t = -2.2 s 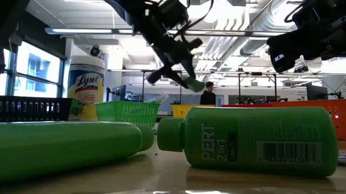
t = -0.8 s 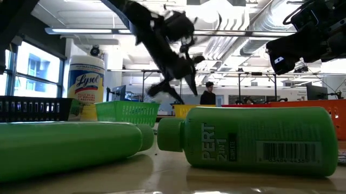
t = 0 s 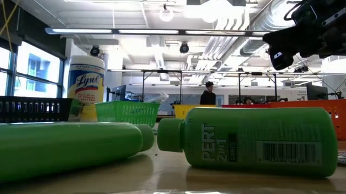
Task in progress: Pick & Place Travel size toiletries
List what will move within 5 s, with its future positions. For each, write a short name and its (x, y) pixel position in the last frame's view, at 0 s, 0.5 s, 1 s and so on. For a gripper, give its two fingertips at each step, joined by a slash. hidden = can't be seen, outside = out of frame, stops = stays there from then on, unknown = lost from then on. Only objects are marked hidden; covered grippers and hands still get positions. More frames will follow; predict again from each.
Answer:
robot's left gripper: outside outside (94, 12)/(94, 12) (85, 17)/(85, 17) (84, 44)/(84, 44) (86, 55)/(86, 55) stops
robot's right gripper: (264, 37)/(264, 37) (265, 35)/(265, 35) (266, 35)/(265, 35) (266, 35)/(266, 36) (265, 36)/(265, 36) (260, 41)/(260, 42) (251, 50)/(251, 50) (246, 50)/(245, 51) (256, 96)/(253, 101) (260, 123)/(257, 122) (262, 137)/(260, 136)

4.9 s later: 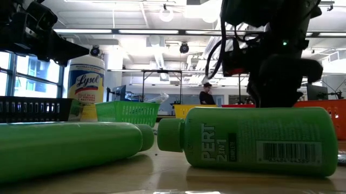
red toothbrush in clear wrapper: hidden (241, 104) (245, 23) (278, 9) (290, 21) (290, 28) (273, 32) (234, 40) (180, 50) (156, 63) (155, 78)
robot's right gripper: (262, 135)/(260, 134) (254, 119)/(254, 119) (232, 20)/(231, 22) outside (279, 13)/(278, 15) (281, 21)/(279, 22) (267, 28)/(266, 30) (231, 42)/(231, 42) (187, 59)/(188, 60) (159, 65)/(160, 65) (165, 82)/(165, 81)

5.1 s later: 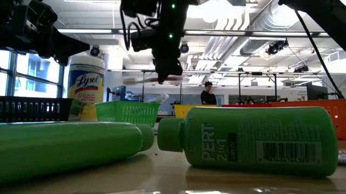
red toothbrush in clear wrapper: (155, 80) (146, 84) (138, 95) (140, 100) (146, 100) (150, 100) stops
robot's right gripper: (163, 81)/(163, 80) (156, 84)/(156, 83) (153, 95)/(152, 94) (155, 101)/(153, 96) (155, 91)/(154, 86) (162, 73)/(162, 75) (177, 73)/(176, 76) (174, 77)/(172, 81) (176, 90)/(174, 92) (173, 91)/(172, 91) (173, 91)/(173, 91)

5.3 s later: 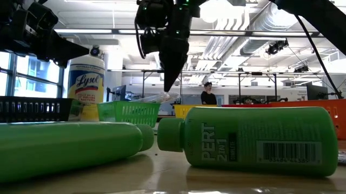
robot's right gripper: (168, 89)/(168, 90) (164, 74)/(164, 74) (176, 90)/(176, 90) (173, 96)/(173, 96) (171, 80)/(171, 80) outside outside outside (275, 13)/(275, 13) (276, 17)/(275, 17) (277, 15)/(277, 16)

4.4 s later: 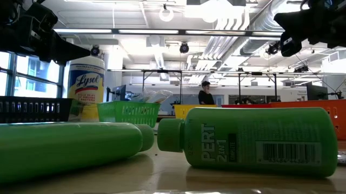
robot's left gripper: (88, 58)/(88, 58) (88, 58)/(88, 58) (88, 58)/(88, 58) (86, 54)/(86, 54) (86, 53)/(86, 53) (86, 53)/(86, 53) (86, 53)/(86, 53) (86, 52)/(86, 52) (86, 52)/(86, 52) (86, 50)/(86, 50) (94, 31)/(94, 31)
robot's right gripper: (275, 17)/(275, 17) (278, 15)/(278, 15) (277, 17)/(277, 17) (277, 18)/(277, 18) (277, 18)/(277, 18) (273, 22)/(272, 23) stops

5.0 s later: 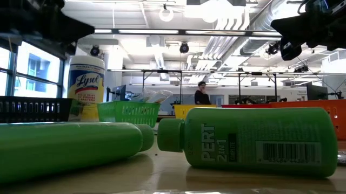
robot's left gripper: (94, 31)/(94, 31) (153, 30)/(153, 28) (184, 75)/(181, 74) (168, 105)/(158, 109) (166, 105)/(154, 109) (94, 73)/(54, 60) outside outside (70, 58)/(33, 55) (162, 73)/(152, 74) (175, 100)/(164, 104)
robot's right gripper: (272, 24)/(272, 24) (272, 24)/(272, 24) (273, 24)/(272, 24) (272, 26)/(272, 26) (272, 25)/(271, 25) (278, 20)/(277, 21) (274, 23)/(274, 23) (275, 20)/(275, 20) stops

